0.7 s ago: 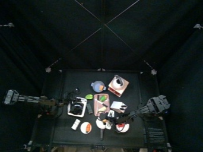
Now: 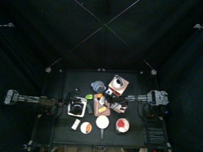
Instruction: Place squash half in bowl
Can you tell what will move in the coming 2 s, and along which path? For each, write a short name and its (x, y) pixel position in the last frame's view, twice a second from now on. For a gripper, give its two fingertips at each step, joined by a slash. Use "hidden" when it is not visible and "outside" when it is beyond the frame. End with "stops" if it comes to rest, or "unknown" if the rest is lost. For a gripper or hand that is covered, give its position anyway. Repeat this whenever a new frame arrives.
orange squash half: (100, 96) (98, 89) (95, 83) hidden (97, 87)
right gripper: (99, 98)/(102, 94) (96, 92)/(100, 87) (94, 86)/(98, 81) (94, 87)/(100, 81) (95, 91)/(101, 85)

